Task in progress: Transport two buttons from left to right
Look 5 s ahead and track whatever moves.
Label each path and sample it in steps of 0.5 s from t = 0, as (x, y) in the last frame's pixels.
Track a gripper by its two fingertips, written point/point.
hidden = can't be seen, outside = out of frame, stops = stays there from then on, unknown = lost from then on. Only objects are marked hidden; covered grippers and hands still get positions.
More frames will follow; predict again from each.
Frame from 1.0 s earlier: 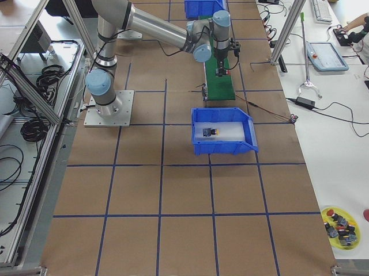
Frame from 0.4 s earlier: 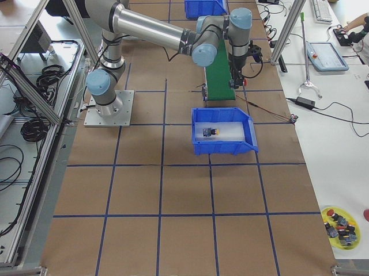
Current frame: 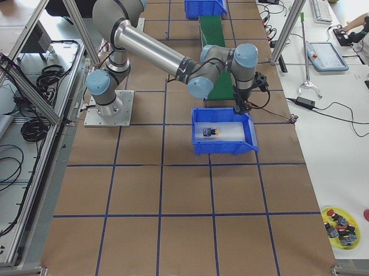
red-capped black push button: (242, 109) (239, 117) (235, 124) (233, 131) (232, 134) stops
robot's right gripper: (239, 107)/(242, 114) (239, 122)/(242, 128) (233, 127)/(236, 133) (229, 130)/(232, 136) (228, 128)/(232, 138) (230, 124)/(236, 138) (235, 101)/(240, 116) (227, 65)/(232, 78) (218, 44)/(220, 56) (201, 38)/(201, 49) (200, 37)/(200, 49)

